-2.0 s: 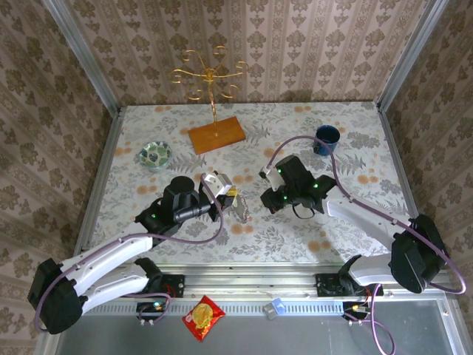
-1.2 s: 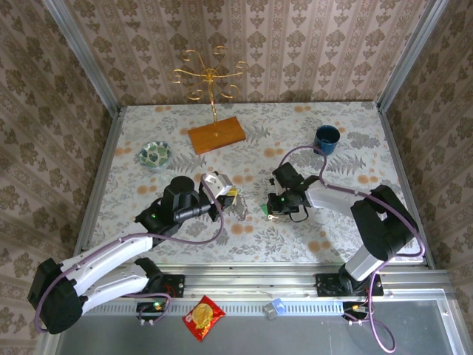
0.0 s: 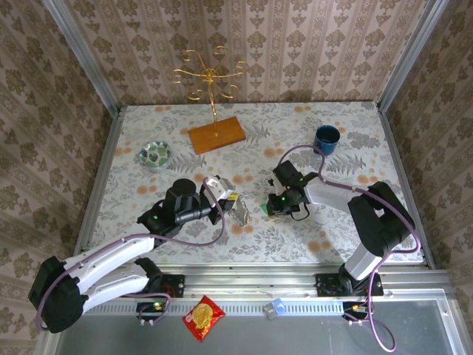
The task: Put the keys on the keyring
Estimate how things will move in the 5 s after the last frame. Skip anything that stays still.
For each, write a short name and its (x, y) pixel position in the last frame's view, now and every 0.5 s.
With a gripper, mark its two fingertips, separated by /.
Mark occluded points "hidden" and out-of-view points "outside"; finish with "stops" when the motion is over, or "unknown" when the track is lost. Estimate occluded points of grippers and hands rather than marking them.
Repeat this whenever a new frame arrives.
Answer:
key with green tag: (268, 212) (268, 212) (268, 213) (268, 213) (268, 213) (268, 213) (266, 203) (259, 188) (250, 195) (247, 196) (245, 196)
robot's right gripper: (270, 212)/(273, 212) (270, 212)/(271, 212) (271, 213)/(272, 213) (271, 213)/(273, 213) (271, 214)/(273, 214) (271, 215)/(272, 215) (269, 205)/(269, 205) (258, 186)/(258, 186) (252, 191)/(252, 191) (248, 192)/(249, 192) (245, 191)/(245, 191)

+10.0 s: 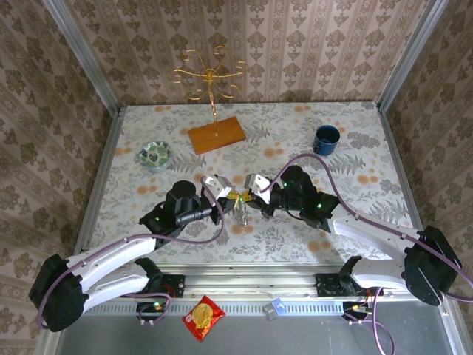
large metal keyring with yellow sleeve: (240, 211) (242, 212) (243, 213) (245, 215) (245, 215) (244, 216) stops
key with green tag: (241, 199) (244, 201) (248, 203) (248, 204) (248, 204) (247, 206) (246, 210) (246, 211) (246, 211) (247, 208) (248, 208)
robot's left gripper: (238, 195)/(238, 196) (240, 195)/(240, 195) (241, 199)/(241, 200) (242, 199)/(242, 199) (242, 199)/(242, 199) (242, 199)/(242, 200) (239, 203)/(241, 206) (239, 205)/(241, 209) stops
robot's right gripper: (242, 197)/(243, 197) (240, 211)/(242, 200) (255, 194)/(257, 186) (247, 201)/(248, 196) (245, 201)/(245, 198) (245, 201)/(245, 200) (244, 204)/(244, 204) (245, 206)/(245, 205) (244, 206)/(244, 206) (250, 203)/(251, 195) (245, 203)/(245, 198)

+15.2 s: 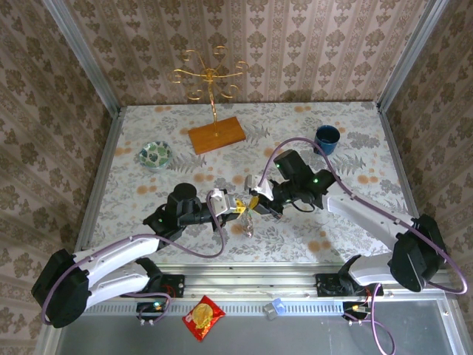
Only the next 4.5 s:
robot's right gripper: (250, 208)/(250, 207) (250, 209)/(250, 203) (248, 205)/(248, 204) (247, 205)/(247, 205) (246, 208)/(246, 203) (251, 209)/(252, 200) (250, 207)/(250, 206) (249, 208)/(249, 208) (252, 210)/(253, 203) (250, 205)/(254, 195)

